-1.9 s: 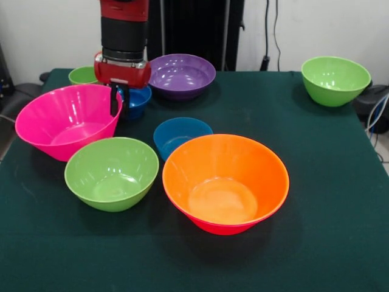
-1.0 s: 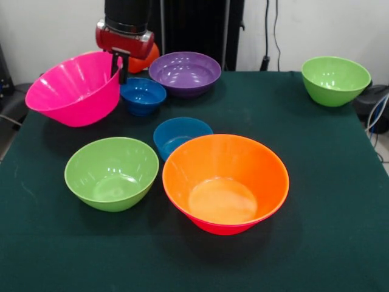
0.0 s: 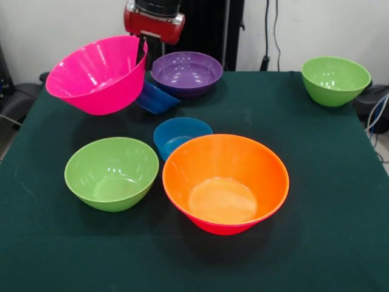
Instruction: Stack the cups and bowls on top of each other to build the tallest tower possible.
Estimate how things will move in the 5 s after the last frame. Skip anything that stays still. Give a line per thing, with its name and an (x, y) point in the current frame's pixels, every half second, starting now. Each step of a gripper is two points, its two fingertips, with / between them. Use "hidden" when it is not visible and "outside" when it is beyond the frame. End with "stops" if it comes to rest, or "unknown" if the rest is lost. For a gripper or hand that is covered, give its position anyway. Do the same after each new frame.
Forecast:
large pink bowl: (97, 75) (95, 65) (96, 52) (95, 57) (93, 77) (91, 103) (92, 114) (97, 115) (110, 112) (113, 112) (114, 112)
small dark blue bowl: (156, 97) (141, 103) (140, 104) (140, 104) (140, 104) (140, 104) (140, 104) (140, 104) hidden hidden hidden
gripper: (143, 68)/(143, 68) (140, 58)/(140, 58) (143, 43)/(143, 43) (143, 51)/(143, 51) (134, 77)/(134, 77) (133, 100)/(133, 100) (138, 116)/(138, 116) (144, 114)/(144, 114) (159, 110)/(159, 110) (160, 110)/(160, 110) (161, 112)/(161, 112)

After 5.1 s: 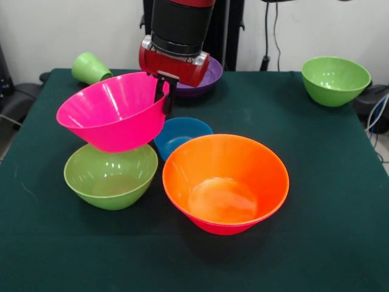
large pink bowl: (114, 112) (130, 116) (129, 122) (129, 121) (133, 98) (130, 89) (130, 97) (128, 117) (125, 135) (124, 148) (128, 159)
green bowl: (111, 173) (93, 163) (95, 156) (89, 159) (75, 168) (72, 170) (72, 170) (72, 170) (72, 170) (73, 168) (75, 162)
gripper: (161, 112)/(161, 112) (165, 113)/(165, 113) (169, 118)/(169, 118) (169, 116)/(169, 116) (172, 101)/(172, 101) (178, 81)/(178, 81) (178, 87)/(178, 87) (180, 107)/(180, 107) (174, 121)/(174, 121) (166, 135)/(166, 135) (174, 146)/(174, 146)

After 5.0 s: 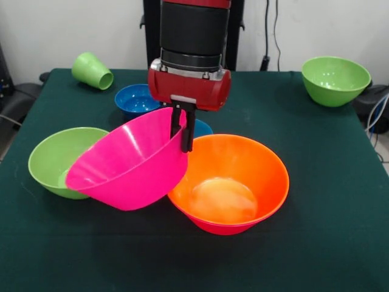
large pink bowl: (128, 159) (131, 165) (131, 169) (131, 170) (131, 170) (129, 167) (122, 167) (119, 166) (146, 131) (144, 104) (132, 100)
green bowl: (75, 162) (75, 162) (75, 162) (75, 162) (75, 162) (75, 162) (72, 160) (70, 158) stops
gripper: (175, 147)/(175, 147) (184, 157)/(184, 157) (189, 164)/(189, 164) (188, 165)/(188, 165) (188, 165)/(188, 165) (186, 163)/(186, 163) (179, 161)/(179, 161) (171, 165)/(171, 165) (186, 138)/(186, 138) (188, 106)/(188, 106) (175, 103)/(175, 103)

